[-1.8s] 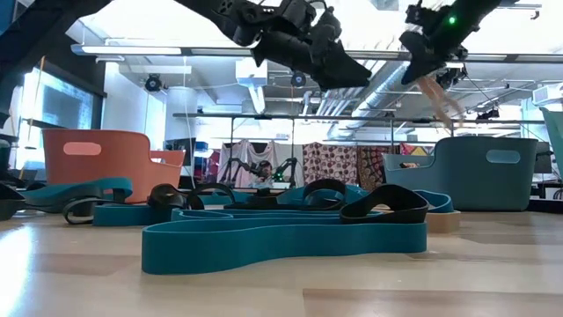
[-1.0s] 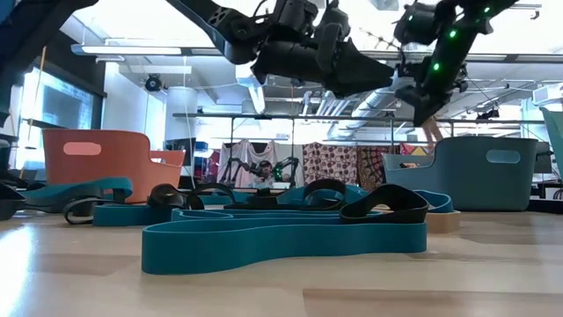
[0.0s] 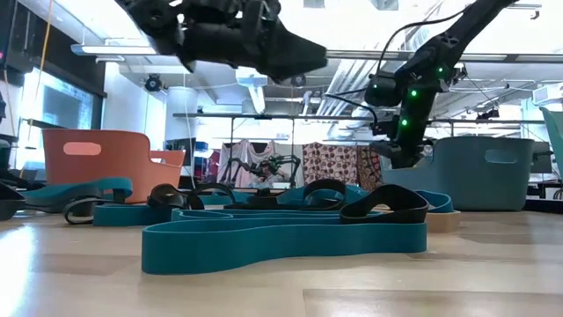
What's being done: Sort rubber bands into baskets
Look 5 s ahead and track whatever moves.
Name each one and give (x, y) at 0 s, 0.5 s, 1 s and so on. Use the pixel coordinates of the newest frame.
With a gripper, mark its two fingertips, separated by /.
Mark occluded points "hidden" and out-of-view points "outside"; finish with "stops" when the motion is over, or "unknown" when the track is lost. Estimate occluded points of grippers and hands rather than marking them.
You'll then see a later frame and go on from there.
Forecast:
gray-blue basket: (460, 174) (453, 174) (449, 174) (449, 174) (449, 174) (449, 174) (449, 174) (445, 174) (440, 174) stops
robot's left gripper: (324, 62)/(323, 53) (292, 63)/(291, 55) (283, 65)/(281, 57) (282, 65)/(281, 59) (283, 63)/(281, 57) (283, 62)/(281, 55) (283, 62)/(281, 55) (283, 63)/(281, 56) (283, 62)/(281, 55) (282, 65)/(280, 57) (276, 80)/(272, 74)
robot's right gripper: (395, 182)/(395, 182) (388, 180)/(393, 179) (415, 154)/(421, 153) (501, 130)/(502, 130) (526, 131)/(526, 131) (522, 136)/(522, 136) (528, 135)/(528, 135) (538, 157)/(538, 157) (512, 153)/(512, 153) (482, 107)/(482, 107) (504, 93)/(504, 93)

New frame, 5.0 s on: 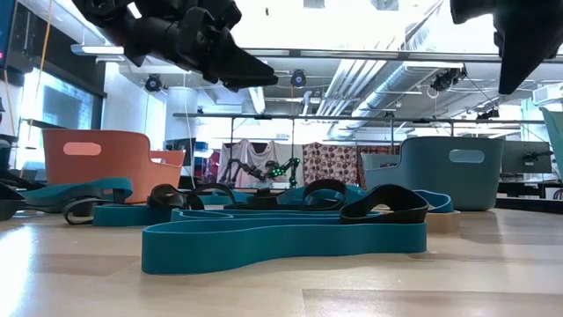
tan rubber band: (419, 219) (419, 219) (419, 219) (419, 219) (419, 219) (420, 207) (422, 192) (402, 133) (409, 136) (421, 150) hidden
teal rubber band: (408, 202) (408, 202) (408, 202) (408, 202) (408, 202) (411, 201) (413, 200) (377, 198) (366, 199) stops
robot's right gripper: (504, 93)/(504, 93) (425, 142)/(426, 142) (393, 173)/(387, 170) (387, 190)/(383, 187) (389, 192)/(386, 190) (398, 212)/(396, 211) (397, 166)/(397, 166) (391, 96)/(391, 96) (404, 83)/(404, 83) (434, 141)/(434, 140) (418, 132)/(426, 126)

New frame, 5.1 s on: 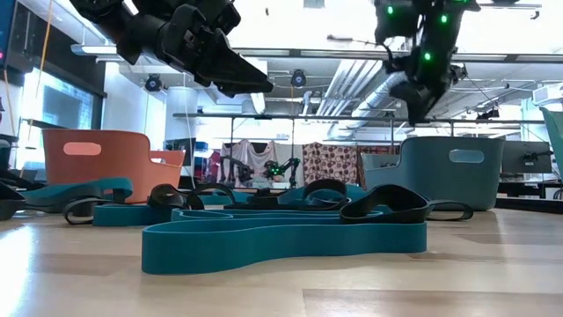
teal rubber band: (322, 195) (322, 195) (322, 195) (322, 195) (322, 195) (322, 195) (322, 195) (321, 191) (323, 179) (332, 142) (334, 126)
robot's left gripper: (271, 87)/(265, 80) (271, 92)/(268, 85) (267, 94)/(266, 93) (257, 105)/(257, 105) (253, 109)/(253, 109) (252, 88)/(252, 88) (247, 80)/(247, 80) stops
robot's right gripper: (411, 125)/(419, 120) (368, 95)/(369, 95) (345, 88)/(345, 88) (351, 100)/(352, 101) (336, 117)/(343, 121) (318, 148)/(324, 148) (329, 192)/(331, 186) (326, 191)/(326, 190) (322, 164)/(322, 164) (321, 106)/(321, 106) (325, 88)/(325, 88)

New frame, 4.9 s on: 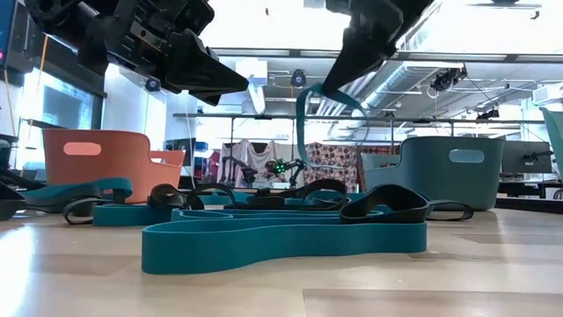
teal rubber band: (332, 127) (342, 122) (356, 114) (403, 88) (501, 51) hidden hidden hidden hidden hidden hidden
mint green basket: (555, 145) (555, 145) (555, 145) (555, 145) (555, 145) (555, 145) (555, 146) (552, 151) (549, 156) (547, 160) (547, 160)
robot's left gripper: (246, 84)/(246, 84) (246, 84)/(246, 84) (246, 84)/(246, 84) (246, 84)/(246, 84) (246, 84)/(246, 84) (246, 84)/(246, 84) (246, 84)/(246, 84) (247, 85)/(247, 85) (247, 86)/(247, 86) (250, 89)/(250, 89) (245, 113)/(245, 113)
robot's right gripper: (324, 92)/(324, 92) (329, 79)/(329, 79) (332, 80)/(332, 80) (398, 40)/(398, 40) outside outside outside outside outside outside (480, 69)/(483, 75)

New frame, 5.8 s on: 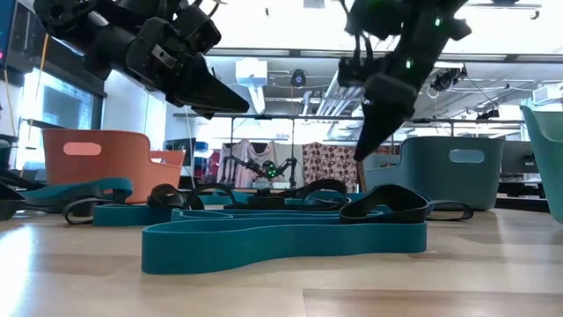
teal rubber band: (362, 201) (362, 201) (362, 201) (352, 185) (342, 170) (372, 144) (462, 103) (552, 62) hidden hidden hidden
robot's left gripper: (247, 107)/(247, 107) (247, 107)/(247, 107) (247, 107)/(247, 107) (247, 108)/(247, 108) (246, 109)/(246, 109) (246, 109)/(246, 109) (246, 110)/(246, 110) (246, 110)/(246, 110) (246, 110)/(246, 110) (241, 122)/(241, 122) (211, 142)/(211, 142)
robot's right gripper: (357, 161)/(358, 161) (365, 191)/(368, 189) (365, 195)/(367, 195) (369, 206)/(369, 206) (349, 176)/(349, 176) (344, 92)/(344, 92) (479, 36)/(479, 36) outside outside outside outside

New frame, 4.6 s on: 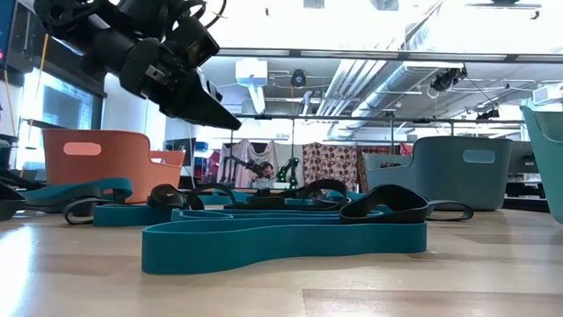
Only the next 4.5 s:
teal rubber band: (75, 193) (75, 193) (75, 193) (75, 193) (75, 193) (75, 193) (75, 193) (72, 191) (95, 165) (118, 140)
robot's left gripper: (238, 126)/(238, 126) (199, 144)/(199, 144) (157, 149)/(157, 149) (122, 123)/(122, 123) (31, 148)/(25, 146) (55, 174)/(48, 173) (56, 195)/(48, 194) (45, 193)/(44, 193) (83, 149)/(83, 149) (136, 106)/(136, 106)
robot's right gripper: outside outside (480, 60)/(480, 60) (326, 84)/(326, 84) (308, 109)/(308, 109) (309, 103)/(309, 103) (310, 103)/(310, 103) (311, 100)/(311, 100) (300, 73)/(299, 77) (287, 57)/(288, 65)

